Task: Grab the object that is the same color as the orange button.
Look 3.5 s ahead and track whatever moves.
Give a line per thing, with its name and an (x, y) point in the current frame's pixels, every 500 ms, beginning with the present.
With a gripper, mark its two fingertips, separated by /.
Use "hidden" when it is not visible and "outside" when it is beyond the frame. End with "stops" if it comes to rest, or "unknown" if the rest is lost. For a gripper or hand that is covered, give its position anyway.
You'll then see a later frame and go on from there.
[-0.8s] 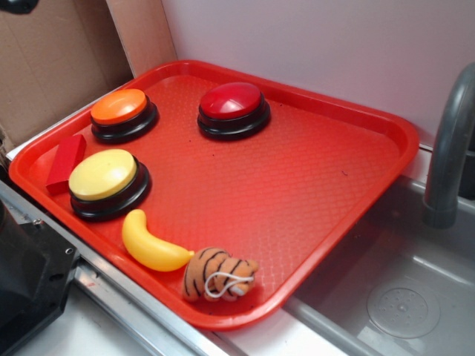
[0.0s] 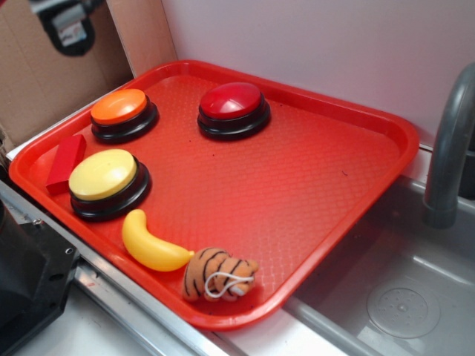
orange striped plush tiger: (219, 275) (219, 275) (219, 275) (219, 275) (219, 269) (218, 252) (215, 238) (197, 154)
yellow toy banana: (151, 245) (151, 245) (151, 245) (151, 245) (151, 245) (147, 244) (142, 242) (142, 240)
robot's right gripper: (71, 14)/(86, 45) (190, 103)/(169, 155) (250, 205)/(203, 261) (270, 255)/(219, 310) (273, 254)/(227, 309) (261, 234)/(226, 283) (250, 236)/(230, 271) (199, 134)/(201, 166)

